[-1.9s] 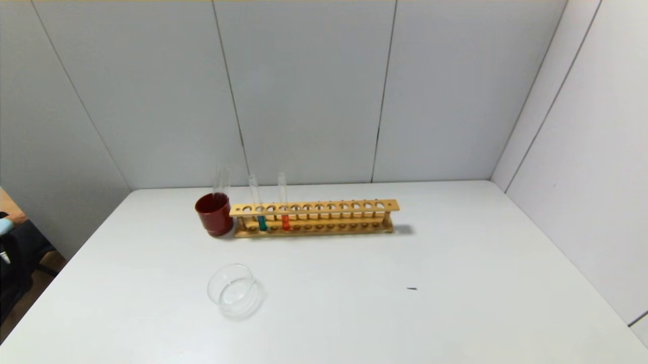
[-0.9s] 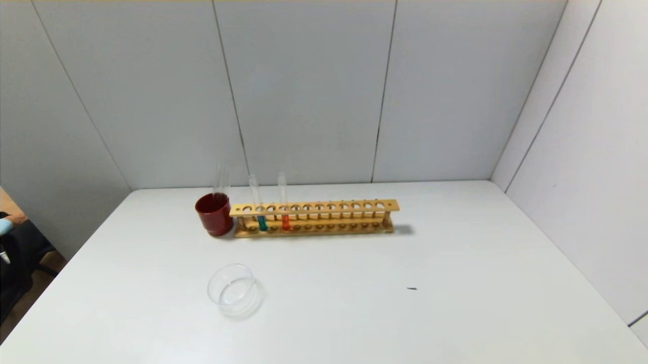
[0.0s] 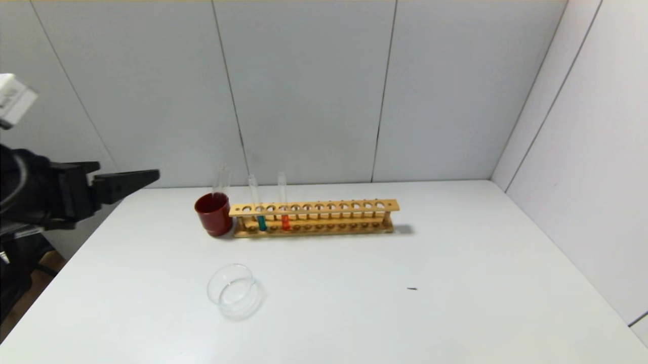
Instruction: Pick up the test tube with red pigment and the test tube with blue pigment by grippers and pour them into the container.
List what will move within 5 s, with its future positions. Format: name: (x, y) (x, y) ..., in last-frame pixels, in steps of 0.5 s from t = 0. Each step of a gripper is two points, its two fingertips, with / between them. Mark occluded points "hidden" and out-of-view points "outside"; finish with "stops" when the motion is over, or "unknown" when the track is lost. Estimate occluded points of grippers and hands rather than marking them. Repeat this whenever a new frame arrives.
test tube with blue pigment: (258, 202) (258, 202) (258, 202) (258, 202) (258, 202) (258, 202) (257, 199) (249, 168) (217, 175) (176, 205) (168, 226)
robot's left gripper: (111, 158)/(165, 163) (199, 167)/(242, 171) (220, 185)/(259, 189) (228, 188)/(266, 192) (235, 191)/(272, 194) (249, 191)/(268, 193) (257, 190)/(262, 191) (249, 153)/(256, 153) (214, 130)/(222, 131) (167, 190)/(176, 193) (163, 219)/(171, 224)

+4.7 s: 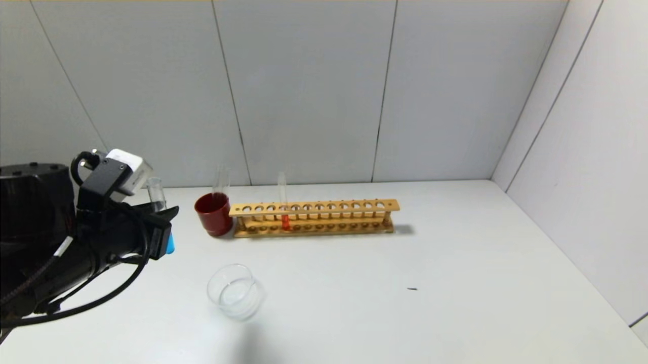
test tube with blue pigment: (162, 215) (172, 232) (181, 246) (189, 251) (195, 242) (198, 242) (200, 239) (202, 235) (205, 231) (207, 227) (208, 225)
robot's left gripper: (162, 207)/(171, 210) (168, 226)/(176, 232) (181, 239)/(185, 246) (193, 237)/(196, 244) (205, 235)/(207, 242) (206, 236)/(208, 242) (208, 232)/(209, 238) (211, 229)/(211, 235) (214, 227)/(215, 233) (216, 221)/(216, 227) (217, 220)/(217, 226)

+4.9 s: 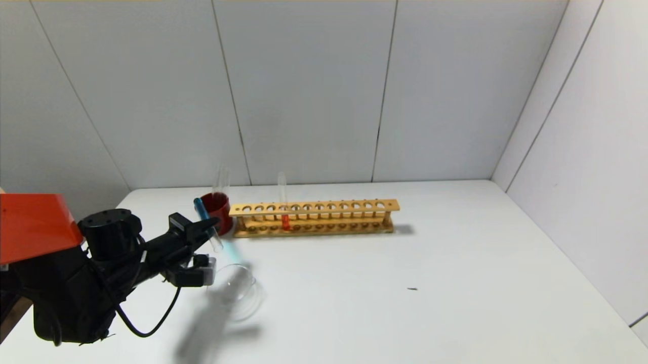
test tube with blue pigment: (208, 224) (209, 226) (208, 225) (208, 222) (207, 218) (205, 214) (197, 208) (183, 202) (161, 169) (150, 163) (160, 164)
robot's left gripper: (217, 220)/(217, 226) (218, 222)/(218, 227) (215, 220)/(215, 225) (217, 218)/(217, 223) (216, 214)/(215, 219) (215, 209)/(214, 214) (205, 206)/(205, 212) (180, 190)/(185, 196) (163, 149)/(170, 153) (154, 151)/(162, 153) (163, 147)/(169, 147)

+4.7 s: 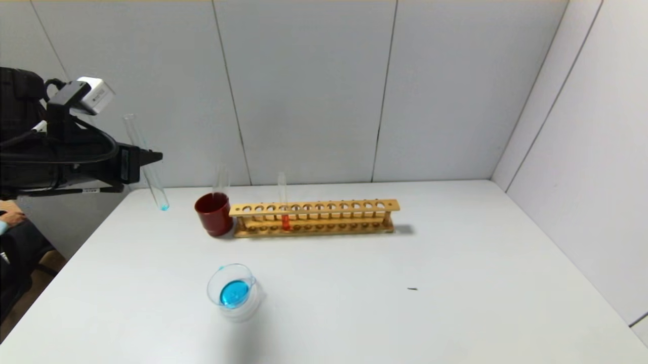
test tube with blue pigment: (147, 163) (167, 165) (186, 167) (196, 175) (204, 184) (217, 195) stops
robot's left gripper: (151, 148)/(158, 150) (171, 148)/(177, 148) (188, 154)/(193, 154) (198, 165)/(203, 165) (199, 167)/(208, 167) (191, 162)/(220, 165) (176, 136)/(212, 139) (200, 146)/(238, 154) (224, 165)/(260, 176) (247, 173)/(282, 185) (257, 178)/(291, 188)

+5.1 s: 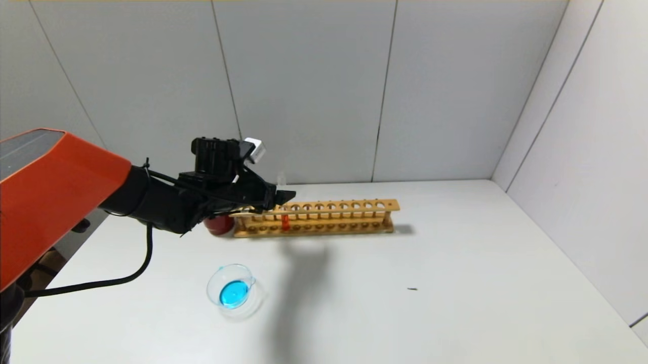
test tube with red pigment: (283, 201) (283, 200) (283, 200) (279, 190) (264, 161) (237, 159) (196, 175) (189, 192) (191, 205) (195, 215) (199, 224)
robot's left gripper: (261, 178)/(295, 189) (271, 184)/(297, 193) (286, 187)/(291, 189) (285, 170)/(290, 171) (274, 130)/(280, 132) (237, 143)/(244, 147) (194, 157)/(201, 162) (196, 188)/(200, 195) (207, 204)/(208, 211) (207, 223)/(206, 231) (206, 225)/(205, 232)

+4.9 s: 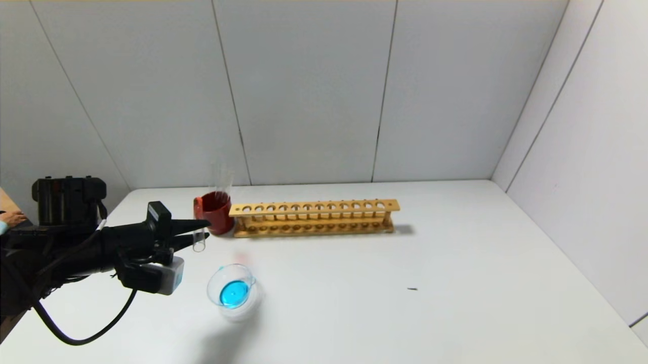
test tube with red pigment: (198, 224) (202, 224) (206, 224) (210, 221) (216, 215) stops
robot's left gripper: (206, 224)/(205, 231) (207, 226)/(206, 233) (210, 221)/(208, 228) (219, 223)/(217, 229) (223, 218)/(221, 223) (225, 217)/(222, 222) (225, 219)/(222, 224) (224, 220)/(221, 225) (222, 222)/(219, 226) (225, 219)/(221, 223) (225, 217)/(221, 221)

